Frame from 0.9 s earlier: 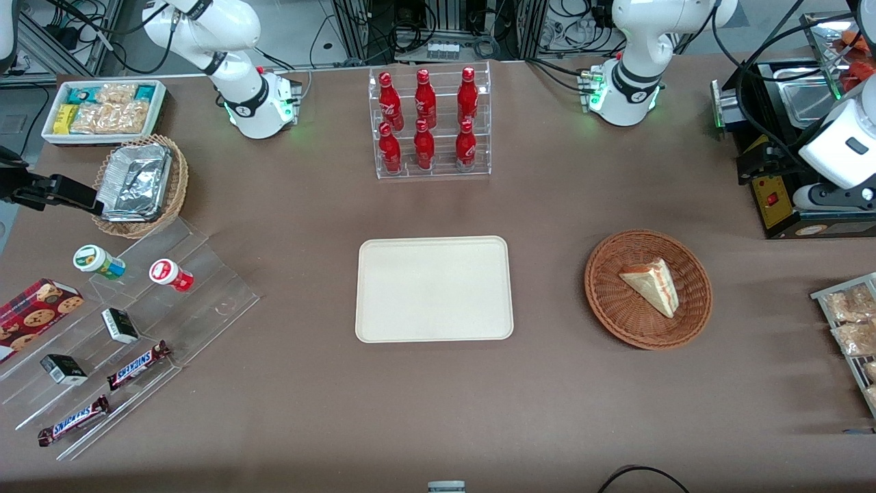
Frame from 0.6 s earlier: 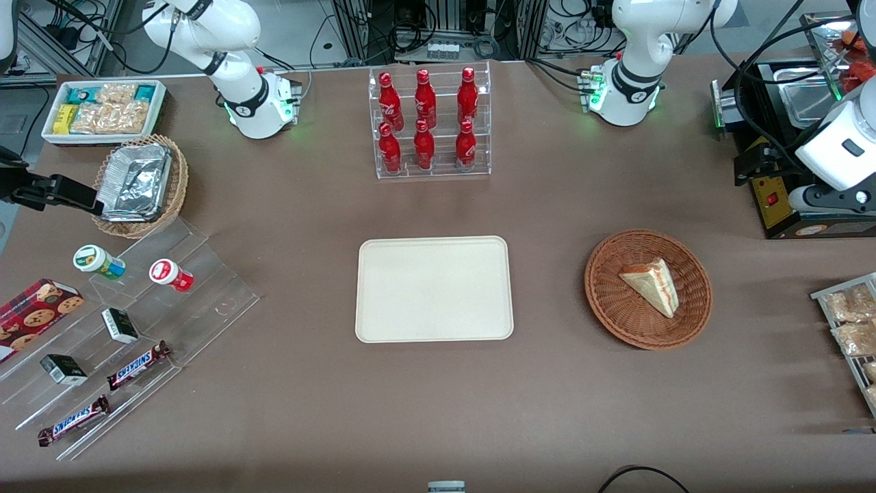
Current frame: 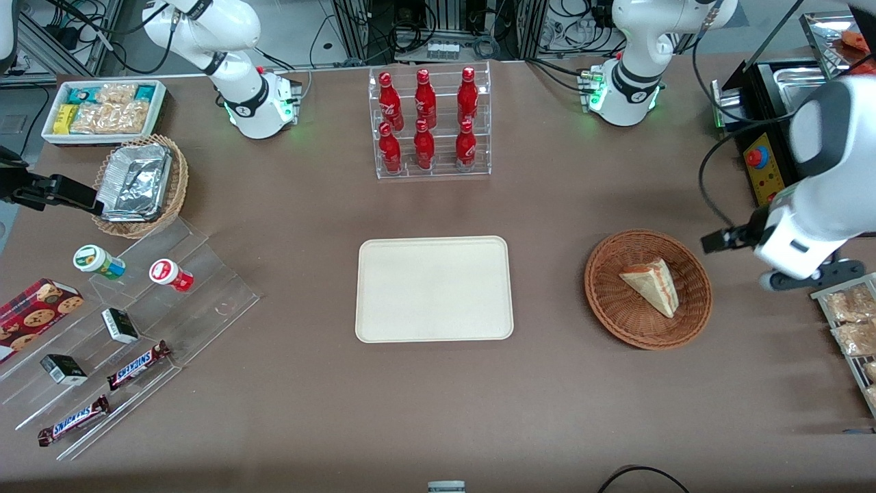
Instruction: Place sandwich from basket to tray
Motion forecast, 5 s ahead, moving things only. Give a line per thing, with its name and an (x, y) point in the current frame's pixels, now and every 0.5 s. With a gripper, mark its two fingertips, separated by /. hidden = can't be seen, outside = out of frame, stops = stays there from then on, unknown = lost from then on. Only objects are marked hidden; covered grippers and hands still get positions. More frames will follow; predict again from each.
triangular sandwich: (654, 285) (654, 285) (654, 285) (654, 285) (654, 285) (654, 285) (651, 280) (609, 266) (544, 266) (476, 273) (442, 277)
gripper: (708, 249)/(756, 239) (679, 276)/(708, 249) (664, 282)/(685, 255) (658, 280)/(679, 252) (651, 284)/(669, 256) (649, 279)/(660, 262) (647, 274)/(652, 267) (620, 249)/(626, 246) (524, 235)/(531, 233) (452, 248)/(458, 246) (439, 264)/(445, 263)

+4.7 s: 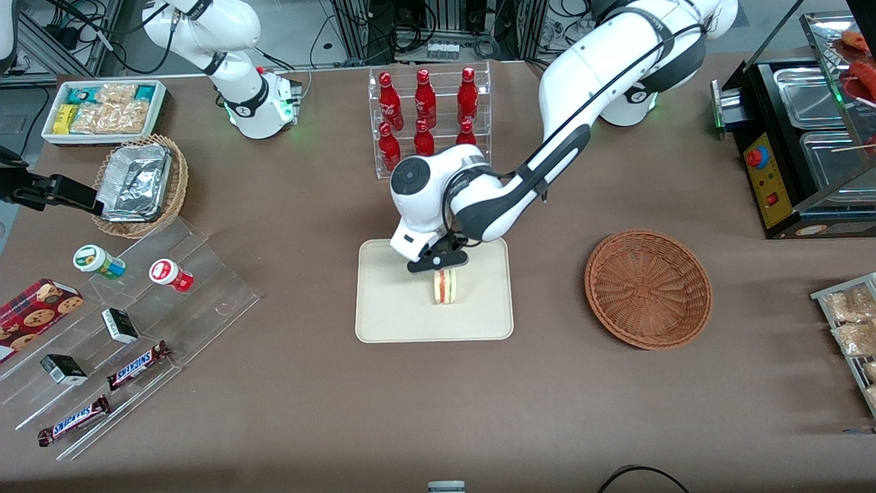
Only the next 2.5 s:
gripper: (442, 258)/(448, 257) (438, 264)/(444, 263) (425, 267)/(453, 261) (457, 263)/(497, 247) (547, 229)/(596, 215) (635, 203)/(691, 196)

